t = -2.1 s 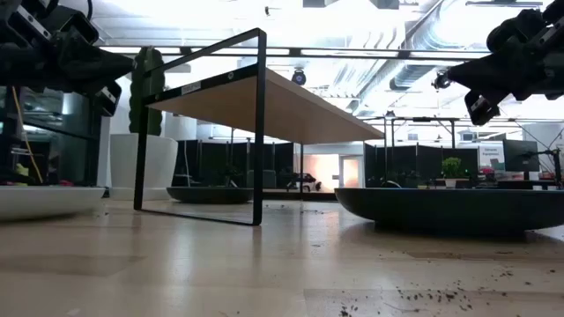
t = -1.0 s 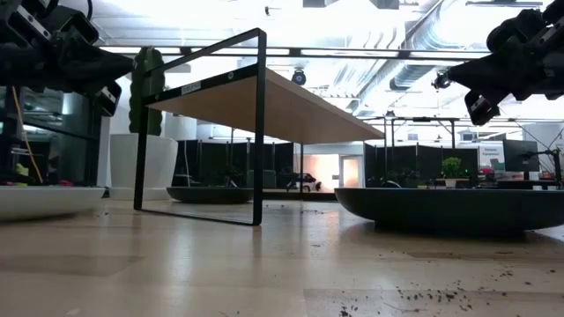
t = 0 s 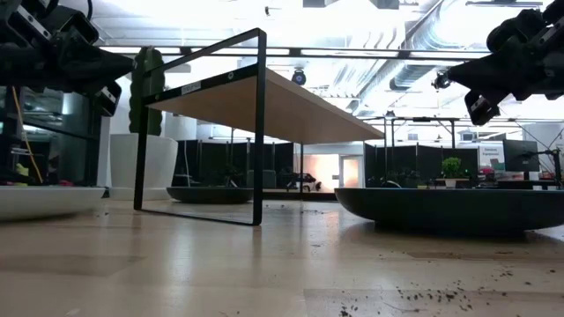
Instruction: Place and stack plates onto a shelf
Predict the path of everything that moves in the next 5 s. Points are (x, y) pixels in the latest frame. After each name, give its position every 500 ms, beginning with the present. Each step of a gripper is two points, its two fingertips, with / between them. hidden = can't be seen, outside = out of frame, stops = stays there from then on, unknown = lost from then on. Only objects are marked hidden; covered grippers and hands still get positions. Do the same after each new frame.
robot's right gripper: (450, 74)/(450, 74) (450, 74)/(450, 74) (450, 74)/(450, 74) (450, 74)/(450, 74) (450, 74)/(450, 74) (450, 74)/(450, 74) (450, 74)/(450, 74) (450, 74)/(450, 74) (450, 74)/(450, 74) (445, 59)/(445, 59) outside

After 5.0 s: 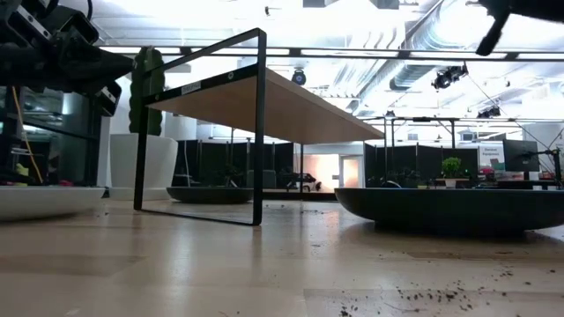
dark teal plate: (457, 210) (457, 210) (457, 210) (457, 210) (459, 208) (466, 202) hidden hidden (329, 95) (330, 107) (328, 111)
robot's right gripper: outside (470, 53)/(482, 84) (511, 164)/(545, 183) (500, 208)/(533, 225) (513, 221)/(532, 229) (517, 174)/(518, 174) (524, 3)/(524, 3) (377, 44)/(377, 44) (368, 114)/(368, 114) stops

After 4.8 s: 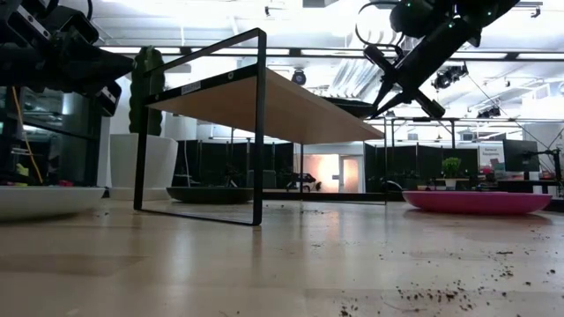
robot's right gripper: (368, 116)/(368, 116) (366, 123)/(366, 123) (363, 122)/(368, 126) (363, 120)/(371, 128) (366, 99)/(373, 107) (380, 60)/(385, 70) (380, 50)/(385, 60) (387, 28)/(389, 42) (401, 6)/(401, 23) (389, 35)/(389, 37) (348, 79)/(348, 79)

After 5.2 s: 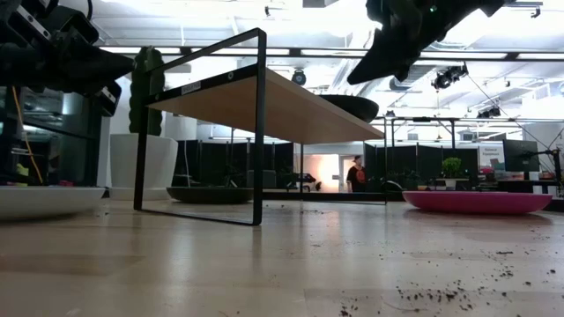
pink plate: (477, 202) (477, 202) (477, 202) (477, 202) (477, 202) (477, 202) (477, 202) (477, 202) (477, 202) (495, 201) (487, 135)
robot's right gripper: (348, 82)/(349, 82) (344, 102)/(344, 102) (339, 100)/(339, 100) (357, 79)/(357, 79) (444, 58)/(444, 58) (479, 114)/(479, 115) (502, 184)/(505, 185) (488, 191)/(488, 190) (495, 205)/(495, 202) (507, 202)/(507, 202) (494, 98)/(494, 98)

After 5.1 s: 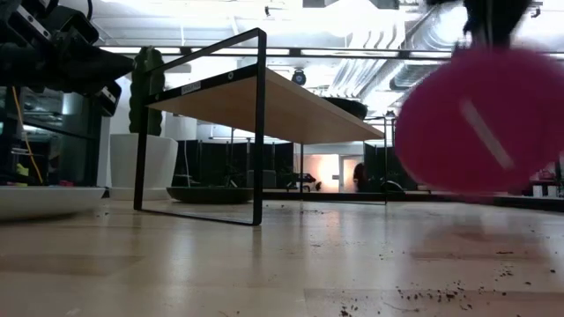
pink plate: (486, 122) (379, 15) (310, 12) (267, 35) (260, 64) (260, 74) (261, 75) (259, 75) (254, 75) stops
robot's right gripper: (495, 52)/(495, 52) outside outside outside (265, 10)/(265, 10) (304, 11)/(304, 11) (316, 46)/(316, 46) (302, 52)/(302, 52) (290, 52)/(290, 52) (365, 38)/(365, 38) (373, 27)/(373, 27)

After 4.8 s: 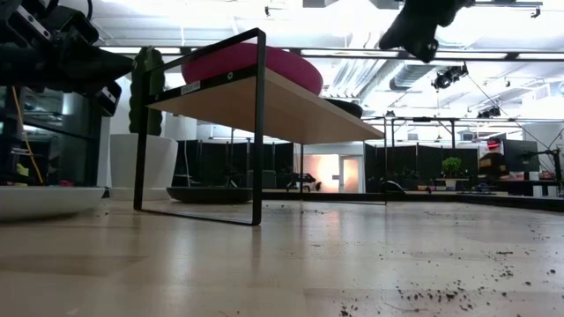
white plate: (16, 203) (16, 203) (16, 203) (16, 203) (16, 203) (16, 203) (16, 203) (16, 203) (12, 195) (24, 183) (0, 70)
robot's left gripper: (133, 65)/(133, 65) (143, 25)/(143, 25) outside outside (107, 57)/(108, 37) (15, 60)/(26, 38) outside outside outside outside outside
robot's right gripper: (381, 46)/(381, 46) (369, 9)/(369, 9) (367, 3)/(367, 3) (363, 1)/(363, 1) (363, 3)/(363, 3) (364, 4)/(364, 4) (368, 16)/(368, 16) stops

